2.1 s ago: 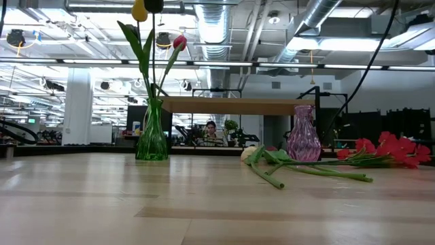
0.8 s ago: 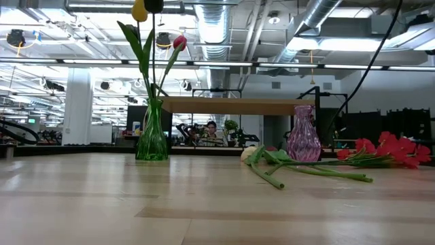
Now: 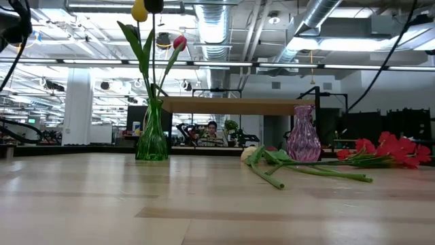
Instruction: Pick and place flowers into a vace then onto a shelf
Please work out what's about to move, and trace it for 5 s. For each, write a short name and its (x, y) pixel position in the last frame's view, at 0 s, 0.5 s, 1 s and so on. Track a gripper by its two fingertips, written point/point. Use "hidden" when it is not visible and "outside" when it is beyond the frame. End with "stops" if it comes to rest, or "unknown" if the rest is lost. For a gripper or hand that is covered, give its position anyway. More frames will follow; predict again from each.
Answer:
red flower bunch: hidden (211, 5) (213, 7) (207, 10) (200, 12) (194, 14) (189, 14) (194, 14) (193, 16) (190, 21) (188, 26)
robot's right gripper: outside outside outside (206, 33)/(206, 33) (197, 25)/(197, 26) (192, 26)/(192, 26) (186, 25)/(186, 25) (191, 23)/(191, 23) (190, 24)/(190, 24) (184, 36)/(184, 36) (181, 41)/(182, 42)

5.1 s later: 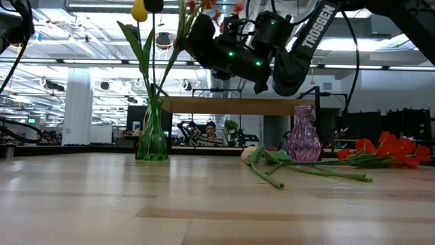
red flower bunch: (188, 27) (177, 37) (167, 47) (164, 50) (161, 53) stops
robot's right gripper: (181, 41)/(182, 42) (166, 48)/(171, 53) (155, 50)/(163, 57) (157, 52)/(164, 58) (167, 60)/(174, 66) (201, 53)/(204, 60) (224, 37)/(225, 44) (254, 56)/(255, 62) (305, 69)/(307, 72) (311, 80)/(315, 83) (272, 137)/(278, 139)

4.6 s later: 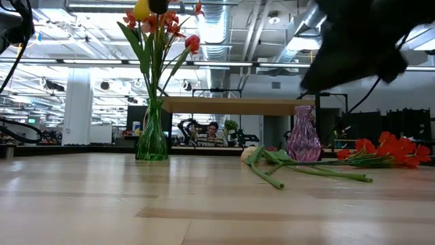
yellow tulip: (294, 165) (294, 165) (294, 165) (294, 165) (294, 165) (292, 165) (290, 165) (283, 165) (271, 163) (264, 162) (264, 162)
peach tulip: (257, 166) (257, 166) (257, 166) (257, 166) (257, 166) (257, 166) (257, 166) (254, 167) (249, 169) stops
dark purple tulip: (289, 165) (289, 165) (289, 165) (289, 165) (289, 165) (288, 165) (288, 165) (286, 165) (283, 164) stops
robot's right gripper: (302, 90)/(307, 93) (267, 139)/(273, 141) (260, 141)/(266, 143) (270, 152)/(276, 153) (275, 157)/(281, 157) (275, 158)/(281, 159) (277, 175)/(283, 175) (270, 166)/(275, 166) (271, 165)/(272, 165) (271, 165)/(273, 165) (263, 157)/(265, 157)

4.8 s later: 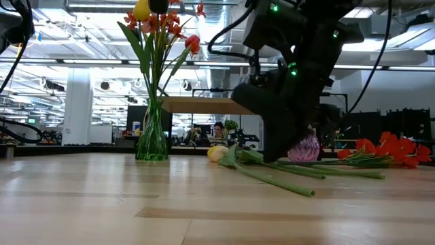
robot's right gripper: (267, 161)/(269, 161) (264, 157)/(265, 157) (264, 158)/(267, 158) (264, 158)/(266, 158) (265, 158)/(265, 158) (258, 156)/(262, 157) (258, 159)/(262, 159) (256, 168)/(260, 168) (256, 164)/(260, 164) (251, 157)/(261, 156) (257, 156)/(265, 153)

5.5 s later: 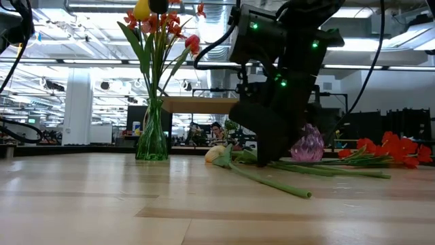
red flower bunch: (378, 154) (379, 154) (380, 154) (380, 154) (381, 152) (383, 150) (383, 146) (384, 141) (390, 135) (393, 147) (394, 154)
yellow tulip: (266, 163) (253, 161) (256, 158) (260, 155) (261, 147) (259, 129) (258, 100) (271, 67) (301, 32) (305, 31) (298, 37)
peach tulip: (244, 172) (253, 180) (254, 181) stops
pink tulip: (296, 163) (284, 161) (283, 160) (282, 160) stops
dark purple tulip: (280, 164) (267, 164) stops
robot's right gripper: (261, 167)/(269, 164) (257, 174)/(258, 174) (256, 165)/(257, 165) (258, 165)/(259, 164) (256, 143)/(257, 143) (255, 138)/(256, 137) (249, 102)/(249, 102) (263, 67)/(263, 67) (272, 20)/(273, 20) outside (293, 32)/(293, 33)

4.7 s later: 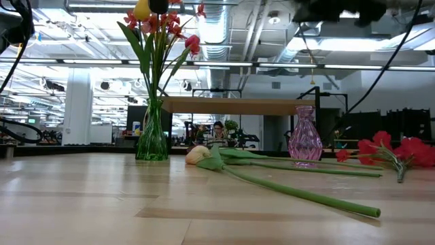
yellow tulip: (303, 34) (294, 39) (285, 44) (285, 42) (286, 40) (287, 41) (287, 41) (286, 41) (285, 43) (274, 78) (274, 78)
robot's right gripper: (296, 18)/(296, 18) (289, 37)/(290, 37) (285, 48)/(285, 48) (284, 46)/(285, 46) (284, 44)/(286, 44) (285, 42)/(286, 42) (284, 42)/(286, 42) (284, 42)/(287, 42) (283, 42)/(287, 42) (283, 40)/(287, 41) (280, 34)/(284, 34)

